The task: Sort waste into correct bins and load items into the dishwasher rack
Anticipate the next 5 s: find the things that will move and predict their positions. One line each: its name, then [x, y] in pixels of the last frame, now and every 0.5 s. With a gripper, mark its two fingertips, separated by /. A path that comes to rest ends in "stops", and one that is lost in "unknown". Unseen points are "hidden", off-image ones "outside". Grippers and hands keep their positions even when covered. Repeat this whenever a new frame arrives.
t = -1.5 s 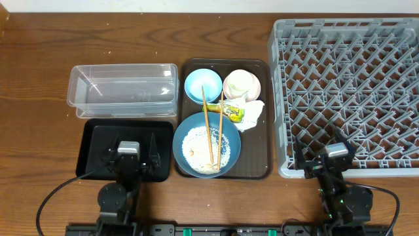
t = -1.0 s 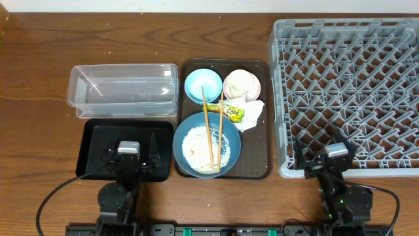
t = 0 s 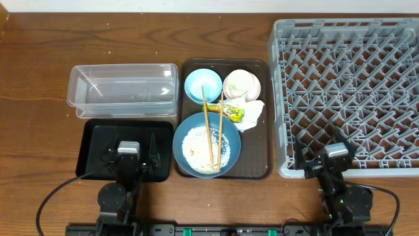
robot's left gripper: [120, 128]/[155, 132] [120, 128]/[155, 132] [120, 128]/[155, 132] [120, 128]/[155, 132] [120, 128]/[155, 132] [123, 131]/[158, 137] [128, 114]/[164, 119] [168, 110]/[169, 110] [212, 119]/[218, 120] [203, 118]/[212, 120] [206, 114]/[215, 114]

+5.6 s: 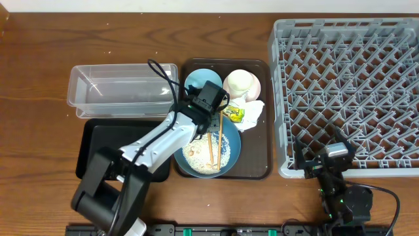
wooden chopstick: [208, 125] [206, 125] [205, 125] [203, 124] [200, 124] [197, 124] [198, 124] [208, 127] stops
robot's left gripper: [207, 116]/[216, 115] [209, 116]/[215, 116] [211, 116]/[213, 116] [210, 115]/[212, 115] [197, 103]/[198, 103] [185, 101]/[187, 100] [206, 111]/[207, 110] [213, 113]/[217, 113] [208, 115]/[219, 115] [207, 115]/[219, 116] [248, 118]/[265, 124]

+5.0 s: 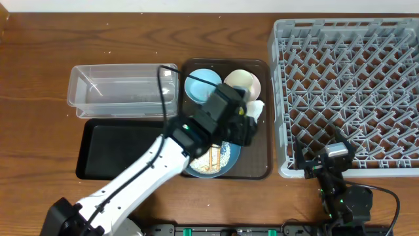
crumpled white napkin: [246, 113] [246, 113] [246, 113] [246, 113] [246, 112] [246, 111] hidden hidden hidden hidden [132, 79]
yellow-green snack wrapper: [225, 111] [225, 111] [224, 111] [224, 111] [223, 111] [227, 111] hidden hidden hidden [239, 120] [239, 120]
robot's left gripper: [248, 118]/[265, 124] [269, 122]/[286, 130] [265, 115]/[281, 123] [259, 111]/[275, 119] [256, 115]/[272, 123] [262, 118]/[263, 119] [266, 102]/[266, 102] [260, 94]/[260, 94] [218, 66]/[219, 66] [152, 57]/[153, 57] [140, 63]/[142, 63]

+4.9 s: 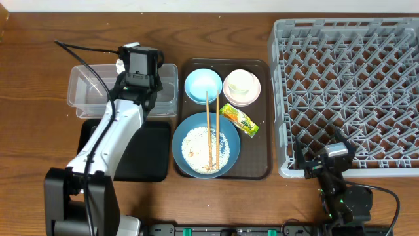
robot's left gripper: [141, 65]/[142, 64] [133, 68]/[146, 65] [197, 93]/[207, 93] [250, 135]/[263, 140] [257, 118]/[268, 127] [260, 121]/[273, 134] [256, 123]/[270, 136] [257, 126]/[267, 135] [266, 126]/[266, 127] [271, 97]/[272, 97] [245, 93]/[256, 98]

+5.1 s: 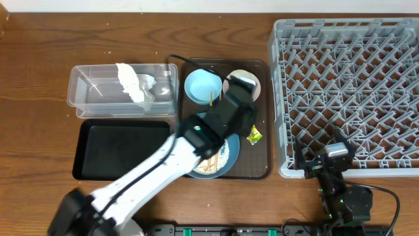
crumpled white napkin: [136, 84] [136, 84] [136, 84] [136, 84] [136, 84] [136, 84] [136, 84] [136, 84] [136, 84] [131, 92] [130, 93]
yellow-green snack wrapper: [244, 127] [244, 125] [244, 125] [245, 125] [254, 126] [260, 125] hidden [226, 64] hidden [155, 90] [155, 90]
robot's left gripper: [252, 103]/[263, 107] [264, 122]/[280, 125] [262, 120]/[278, 122] [260, 124]/[275, 127] [271, 133]/[276, 134] [274, 133]/[275, 133] [283, 118]/[283, 118] [233, 75]/[234, 75] [151, 54]/[151, 54] [131, 70]/[132, 70] [134, 58]/[135, 58]

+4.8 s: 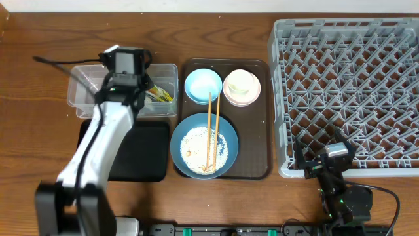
robot's left gripper: [132, 67]/[133, 67] [99, 63]/[101, 61] [73, 89]/[81, 67] stops
robot's right gripper: [297, 139]/[332, 131] [297, 139]/[332, 131] [292, 139]/[324, 130] [265, 101]/[292, 97] [181, 124]/[194, 119] [191, 129]/[198, 127] [202, 134]/[210, 131] [205, 133]/[210, 132] [204, 135]/[210, 134] stops

